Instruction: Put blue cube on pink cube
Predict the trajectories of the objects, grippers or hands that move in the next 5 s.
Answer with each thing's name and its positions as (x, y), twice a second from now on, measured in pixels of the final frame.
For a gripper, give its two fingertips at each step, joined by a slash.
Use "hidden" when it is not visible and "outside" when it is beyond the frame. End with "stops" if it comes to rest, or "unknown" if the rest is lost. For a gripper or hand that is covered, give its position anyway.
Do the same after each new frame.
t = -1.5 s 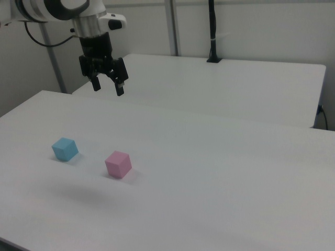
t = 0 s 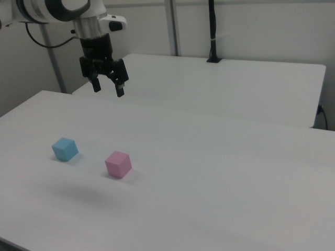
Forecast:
blue cube: (65, 150) (65, 150) (65, 150) (65, 150) (65, 150) (65, 150) (65, 150) (63, 147) (53, 126) (42, 105) (56, 104)
gripper: (122, 96)/(100, 92) (116, 96)/(94, 92) (84, 98)/(65, 94) (58, 100)/(40, 97) (59, 118)/(42, 114) (69, 143)/(53, 139) (73, 150)/(57, 146) (71, 152)/(61, 150) (61, 134)/(50, 131) (42, 101)/(30, 99) (75, 104)/(62, 102)

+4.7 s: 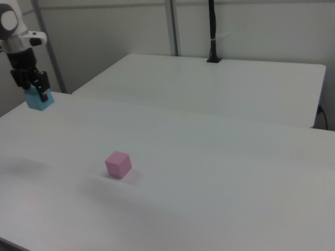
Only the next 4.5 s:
blue cube: (39, 98) (64, 106) (89, 115) (107, 129) (113, 144) (114, 147) (115, 151) stops
gripper: (46, 101)/(34, 99) (90, 105)/(77, 103) (108, 109)/(95, 107) (118, 137)/(104, 134) (121, 149)/(108, 146) (123, 153)/(110, 150) (125, 153)/(106, 149) (126, 142)/(106, 138) (111, 105)/(90, 102) (116, 99)/(95, 95)

